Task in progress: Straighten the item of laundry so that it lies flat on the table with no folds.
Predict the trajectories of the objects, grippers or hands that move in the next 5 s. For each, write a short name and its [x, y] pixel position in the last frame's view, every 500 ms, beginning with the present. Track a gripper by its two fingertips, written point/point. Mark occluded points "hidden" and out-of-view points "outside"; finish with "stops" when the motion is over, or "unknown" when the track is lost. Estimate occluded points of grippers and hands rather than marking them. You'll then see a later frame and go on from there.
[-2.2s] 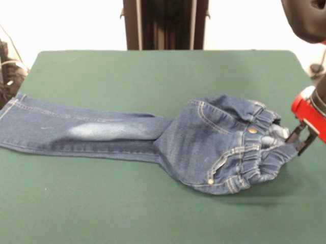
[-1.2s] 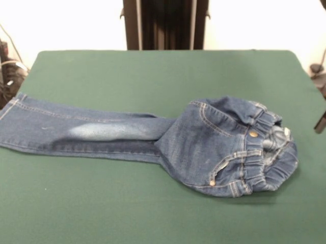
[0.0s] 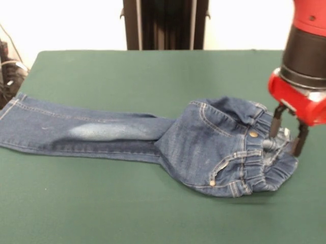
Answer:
red two-finger gripper: [272, 136]/[295, 155] [239, 126]/[254, 145] [186, 112]/[196, 130] [157, 112]/[164, 130] [128, 114]/[134, 131] [92, 113]/[95, 130] [76, 117]/[79, 134] [69, 116]/[72, 132] [48, 109]/[50, 126] [38, 113]/[39, 130] [34, 119]/[36, 135]

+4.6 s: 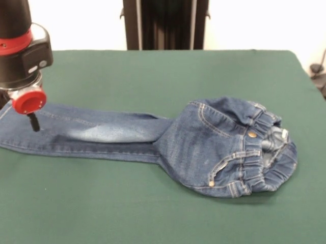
blue denim jeans: [165, 140] [165, 140] [165, 140] [165, 140] [165, 140] [165, 140] [165, 140] [164, 140] [162, 140] [159, 140] [151, 141]
red two-finger gripper: [36, 114]/[37, 131] [34, 120]/[36, 136] [32, 122]/[34, 138] [32, 122]/[33, 138] [31, 128]/[32, 136] [30, 131]/[31, 136] [28, 130]/[29, 135] [19, 128]/[20, 132] [7, 125]/[8, 129] [1, 118]/[1, 122] outside

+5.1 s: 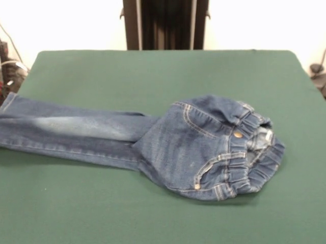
blue denim jeans: [150, 141] [133, 144] [115, 148] [103, 151] [100, 152] stops

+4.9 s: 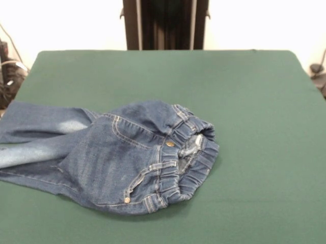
red two-finger gripper: outside outside [0, 113]/[22, 120] [16, 112]/[42, 120] [50, 113]/[79, 123] [86, 112]/[113, 121] [127, 109]/[152, 120] [170, 105]/[193, 117] [192, 112]/[212, 126] [190, 121]/[206, 136] [181, 121]/[195, 137]

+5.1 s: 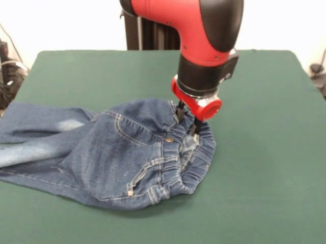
red two-finger gripper: [179, 121]/[193, 137] [170, 113]/[182, 128] [168, 113]/[180, 127] [169, 115]/[177, 126] [171, 119]/[175, 125] [172, 121]/[176, 126] [172, 125]/[176, 130] [174, 129]/[178, 133] [196, 136]/[201, 139] [226, 126]/[231, 128] [235, 108]/[241, 111]

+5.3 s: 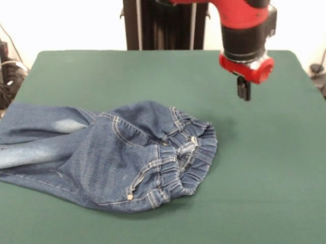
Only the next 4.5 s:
red two-finger gripper: [241, 98]/[247, 100] [230, 109]/[235, 112] [225, 110]/[232, 114] [221, 108]/[230, 115] [216, 112]/[226, 119] [198, 123]/[210, 131] [174, 129]/[190, 144] [170, 132]/[186, 148] [173, 132]/[189, 148] [178, 125]/[194, 140]

